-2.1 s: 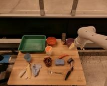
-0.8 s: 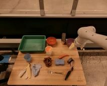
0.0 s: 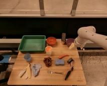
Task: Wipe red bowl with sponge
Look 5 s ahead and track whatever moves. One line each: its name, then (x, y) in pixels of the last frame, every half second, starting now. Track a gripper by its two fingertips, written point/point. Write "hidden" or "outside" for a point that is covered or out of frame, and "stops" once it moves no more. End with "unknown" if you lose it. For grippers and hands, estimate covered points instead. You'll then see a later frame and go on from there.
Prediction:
blue sponge: (60, 62) (60, 62) (60, 62) (60, 62) (60, 62) (60, 62) (60, 62) (59, 63) (57, 64) (60, 60) (63, 51)
robot's right gripper: (71, 49)/(81, 48) (66, 52)/(76, 50) (61, 57)/(70, 53) (59, 61)/(67, 57) (58, 62)/(67, 58) (58, 62)/(66, 59) (57, 63)/(64, 60) (60, 62)/(62, 61) (61, 62)/(62, 61) (64, 58)/(64, 57) (67, 49)/(67, 49)

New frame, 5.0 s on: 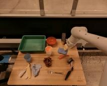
blue sponge: (63, 51) (62, 43) (62, 42) (62, 42) (57, 39) (53, 37) (53, 38) (53, 38) (52, 39) (51, 40) (51, 39)
robot's right gripper: (67, 49)/(67, 49) (67, 41)/(67, 41) (66, 40)/(67, 40) (68, 40)/(68, 40) (61, 37)/(62, 37) (58, 36)/(58, 36) (58, 37)/(59, 37) (57, 37)/(58, 37) (56, 38)/(57, 38) (55, 39)/(56, 39) (55, 37)/(55, 37)

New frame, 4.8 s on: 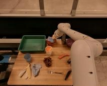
blue sponge: (51, 39) (53, 38) (56, 38) (53, 39) (51, 39) (52, 39) (54, 39) (54, 39) (52, 39) (52, 38) (54, 37)
robot's right gripper: (55, 38)/(55, 38) (56, 36)/(56, 36) (60, 36)/(60, 36) (57, 38)/(58, 38) (55, 37)/(55, 37) (55, 35)/(56, 35) (59, 37)/(60, 36) (58, 38)/(59, 38) (56, 38)/(56, 38) (56, 36)/(56, 36) (58, 36)/(58, 36)

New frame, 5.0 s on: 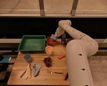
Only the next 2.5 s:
blue sponge: (54, 37) (55, 38) (52, 39) (51, 38) (54, 38) (55, 38)
robot's right gripper: (58, 36)/(58, 36) (59, 37)/(59, 37) (55, 38)/(56, 38) (54, 37)/(55, 37) (57, 36)/(58, 36) (58, 37)/(59, 37)

